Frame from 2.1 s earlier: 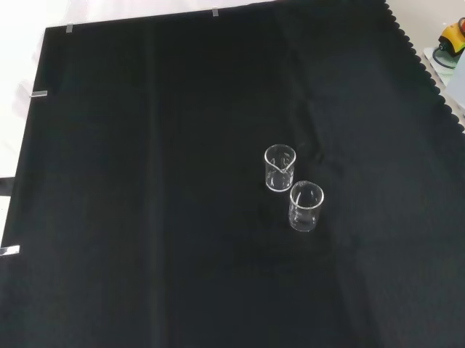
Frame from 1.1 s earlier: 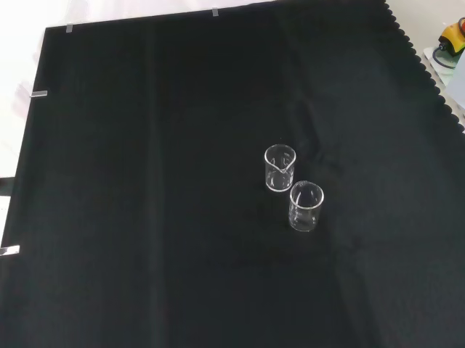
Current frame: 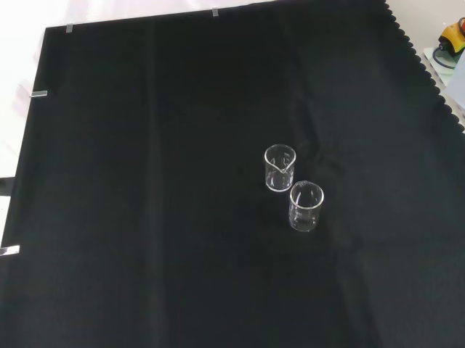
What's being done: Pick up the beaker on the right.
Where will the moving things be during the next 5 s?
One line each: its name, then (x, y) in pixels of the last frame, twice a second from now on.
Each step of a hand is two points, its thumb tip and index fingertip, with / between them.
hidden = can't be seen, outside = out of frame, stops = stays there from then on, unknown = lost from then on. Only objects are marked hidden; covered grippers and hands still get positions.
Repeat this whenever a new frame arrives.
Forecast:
white and black robot hand: outside outside outside (320, 56)/(264, 35) (316, 73)/(259, 57) (311, 90)/(254, 78) (307, 106)/(250, 98) (309, 116)/(250, 112) (307, 124)/(247, 123) (305, 129)/(244, 130) (305, 135)/(244, 136)

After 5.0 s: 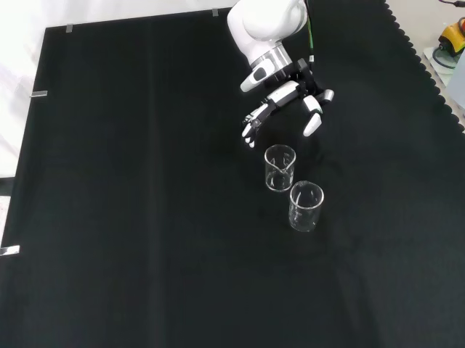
white and black robot hand: (305, 135)/(244, 136) (307, 144)/(250, 147) (304, 147)/(251, 149) (304, 149)/(251, 154) (304, 152)/(250, 160) (305, 155)/(252, 164) (305, 158)/(253, 167) (305, 161)/(255, 170) (303, 163)/(255, 173) (302, 165)/(256, 175) (302, 167)/(257, 176)

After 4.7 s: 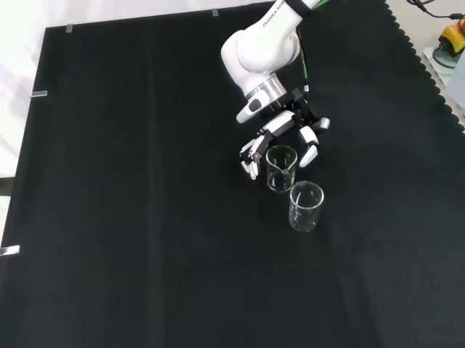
clear glass beaker: (281, 169) (281, 169) (282, 169) (282, 169) (282, 169) (282, 169) (282, 169) (282, 169) (287, 170) (286, 164) (285, 157)
white and black robot hand: (302, 166)/(256, 175) (302, 168)/(257, 177) (302, 170)/(259, 178) (302, 170)/(259, 180) (302, 169)/(257, 180) (302, 169)/(258, 181) (301, 170)/(258, 181) (301, 172)/(259, 180) (307, 176)/(270, 177) (306, 171)/(270, 170) (306, 164)/(269, 164)

